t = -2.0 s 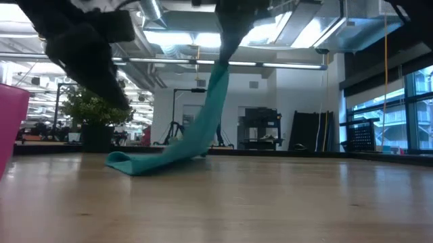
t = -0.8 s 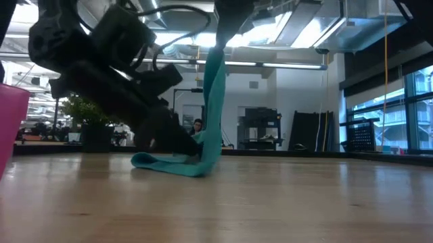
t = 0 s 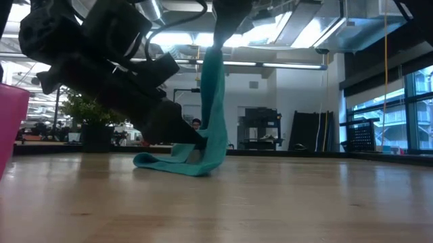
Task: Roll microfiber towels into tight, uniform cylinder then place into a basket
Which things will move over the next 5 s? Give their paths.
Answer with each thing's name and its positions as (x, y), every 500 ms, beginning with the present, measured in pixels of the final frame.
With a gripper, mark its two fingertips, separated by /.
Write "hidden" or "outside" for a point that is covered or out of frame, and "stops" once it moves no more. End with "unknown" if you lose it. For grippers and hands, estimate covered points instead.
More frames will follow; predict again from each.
robot's left gripper: (192, 131)/(203, 139) (192, 135)/(203, 142) (189, 140)/(197, 145) (191, 140)/(191, 140) (196, 140)/(197, 141) (198, 141)/(201, 144) (192, 147)/(195, 151) (190, 152)/(190, 153) (173, 123)/(173, 123) (127, 117)/(127, 117) (112, 133)/(112, 133)
robot's right gripper: (216, 52)/(216, 52) (215, 52)/(215, 52) (215, 52)/(215, 52) (215, 52)/(215, 52) (215, 52)/(215, 52) (215, 52)/(215, 52) (212, 51)/(212, 51) (213, 51)/(213, 52) (232, 59)/(232, 59) (249, 67)/(249, 67) (241, 68)/(242, 68)

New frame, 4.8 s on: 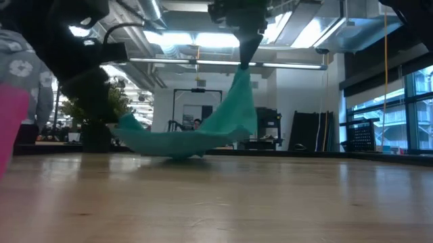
teal microfiber towel: (203, 130) (195, 149) (188, 154) (183, 155) (183, 155) (183, 156) (185, 155) (195, 141) (203, 98) (203, 79) (203, 90)
robot's left gripper: (119, 125)/(119, 125) (111, 133)/(111, 133) (111, 132)/(111, 132) (110, 133)/(110, 133) (108, 134)/(108, 134) (106, 136)/(106, 136) (106, 136)/(106, 136) (122, 112)/(122, 112) (145, 31)/(145, 31) (144, 27)/(144, 27) (143, 40)/(143, 40)
robot's right gripper: (245, 69)/(245, 69) (240, 97)/(240, 97) (242, 116)/(243, 116) (222, 111)/(224, 113) (237, 144)/(225, 144) (233, 178)/(225, 171) (219, 170)/(219, 170) (218, 117)/(218, 117) (239, 39)/(239, 39) (250, 25)/(250, 25) (251, 35)/(251, 35)

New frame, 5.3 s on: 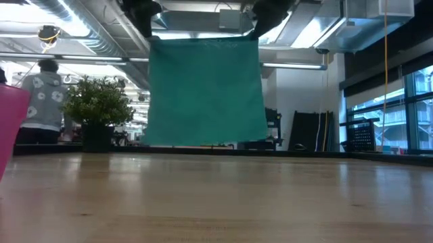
teal microfiber towel: (205, 92) (209, 104) (209, 125) (213, 137) (219, 143) (221, 149) (225, 151) (212, 155) (212, 155) (213, 155) (210, 158)
robot's left gripper: (149, 42)/(149, 42) (142, 59)/(142, 59) (118, 94)/(118, 94) (111, 111)/(111, 111) (143, 109)/(143, 109) (156, 130)/(156, 130) (160, 133)/(160, 133) (164, 132)/(165, 132) (166, 128)/(172, 130) (173, 124)/(176, 126) (157, 147)/(158, 149)
robot's right gripper: (252, 42)/(252, 42) (261, 46)/(261, 46) (289, 87)/(289, 87) (318, 111)/(317, 111) (306, 128)/(306, 128) (298, 133)/(298, 133) (299, 137)/(300, 137) (298, 138)/(299, 137) (284, 136)/(285, 134) (289, 164)/(288, 163) (277, 160)/(276, 165)

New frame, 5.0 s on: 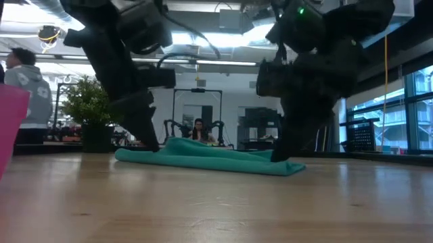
teal microfiber towel: (210, 158) (209, 159) (210, 160) (208, 162) (205, 163) (203, 163) (198, 162) (194, 156) (195, 144) (195, 147) (200, 142)
robot's left gripper: (157, 147)/(158, 149) (150, 157)/(151, 160) (152, 155)/(152, 159) (166, 150)/(165, 154) (168, 125)/(167, 128) (156, 111)/(152, 112) (142, 105)/(137, 105) (132, 102)/(126, 101) (125, 100)/(116, 98) (135, 104)/(134, 106) (164, 134)/(166, 137)
robot's right gripper: (277, 160)/(276, 165) (262, 145)/(264, 144) (274, 172)/(276, 169) (263, 166)/(264, 167) (255, 138)/(248, 135) (255, 181)/(246, 171) (247, 178)/(246, 177) (221, 133)/(221, 133) (209, 124)/(209, 124) (214, 128)/(214, 128) (235, 123)/(235, 123)

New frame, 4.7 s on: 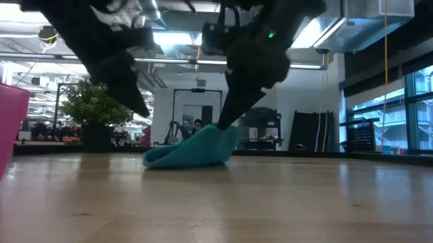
teal microfiber towel: (196, 148) (204, 138) (211, 135) (208, 140) (200, 144) (199, 148) (199, 155) (196, 154) stops
robot's left gripper: (146, 111)/(147, 113) (164, 148)/(165, 151) (170, 161)/(171, 166) (168, 162)/(169, 166) (161, 126)/(160, 128) (156, 96)/(157, 98) (156, 95)/(156, 97) (156, 95)/(156, 96) (156, 95)/(156, 96) (153, 98)/(153, 98) (145, 95)/(144, 94)
robot's right gripper: (222, 128)/(222, 128) (237, 103)/(237, 103) (221, 104)/(221, 104) (222, 125)/(222, 125) (220, 125)/(220, 125) (214, 127)/(214, 127) (210, 142)/(210, 142) (202, 138)/(204, 138) (202, 117)/(203, 118) (220, 161)/(216, 157) (211, 166)/(215, 167)

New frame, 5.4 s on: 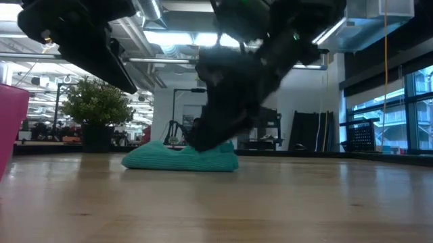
teal microfiber towel: (182, 157) (182, 157) (182, 157) (182, 157) (180, 157) (172, 155) (165, 147) (168, 140) (174, 143) (181, 151) (179, 153)
robot's left gripper: (137, 91)/(133, 89) (131, 89)/(127, 88) (129, 90)/(125, 88) (120, 97)/(114, 96) (121, 96)/(114, 95) (121, 95)/(115, 94) (121, 96)/(115, 94) (134, 118)/(126, 122) (144, 160)/(135, 167) (140, 167)/(129, 175) (143, 160)/(134, 167)
robot's right gripper: (193, 146)/(200, 153) (201, 116)/(199, 117) (198, 112)/(195, 113) (203, 152)/(198, 145) (205, 182)/(205, 174) (196, 175)/(196, 175) (184, 129)/(184, 129) (184, 118)/(184, 119) (182, 125)/(182, 126) (205, 147)/(206, 148) (204, 156)/(205, 156)

